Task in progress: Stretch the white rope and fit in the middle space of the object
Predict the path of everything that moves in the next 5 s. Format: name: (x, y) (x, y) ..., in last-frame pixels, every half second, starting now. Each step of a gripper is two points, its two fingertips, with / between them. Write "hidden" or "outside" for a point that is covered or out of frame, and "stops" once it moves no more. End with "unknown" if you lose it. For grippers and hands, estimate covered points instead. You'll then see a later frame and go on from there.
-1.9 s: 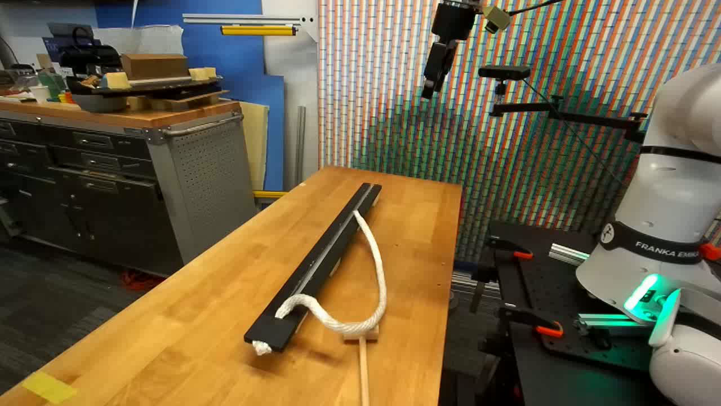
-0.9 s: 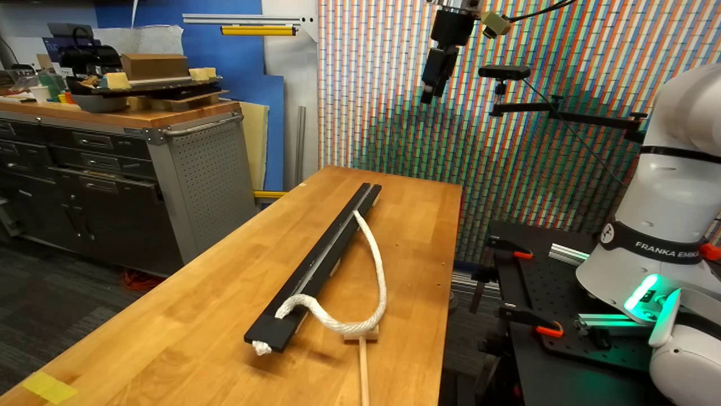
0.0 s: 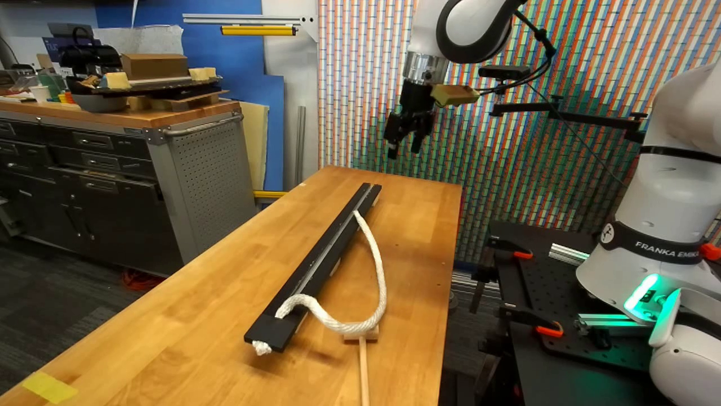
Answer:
white rope: (347, 295) (347, 295) (347, 295) (347, 295) (347, 295) (346, 295) (345, 295) (349, 297) (346, 287) (339, 271) (332, 258)
wooden mallet: (363, 361) (363, 361) (363, 361) (363, 361) (363, 361) (363, 361) (363, 361) (363, 361) (374, 355) (381, 352) (381, 352)
gripper: (413, 152)/(392, 158) (402, 171)/(380, 177) (390, 186)/(368, 193) (379, 200)/(356, 206) (372, 214)/(349, 221) (364, 223)/(344, 229) (358, 226)/(351, 228) (361, 230)/(358, 231) (368, 216)/(365, 217) (375, 172)/(372, 173) (370, 158)/(367, 158)

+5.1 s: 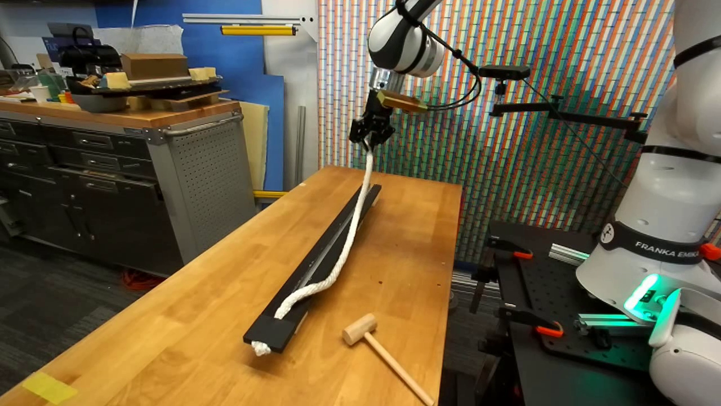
gripper: (368, 157)/(365, 156) (363, 155)/(360, 155) (364, 170)/(361, 169) (370, 174)/(367, 173) (371, 181)/(368, 180) (373, 185)/(370, 184) (375, 190)/(372, 190) (374, 189)/(371, 188) (375, 187)/(366, 186) (380, 184)/(358, 179) (371, 167)/(345, 162)

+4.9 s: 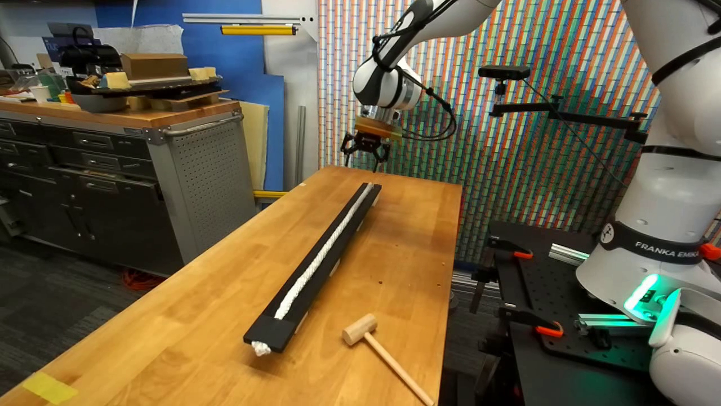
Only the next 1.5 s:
gripper: (373, 171)/(347, 165) (367, 139)/(341, 136) (375, 125)/(354, 126) (398, 112)/(384, 117)

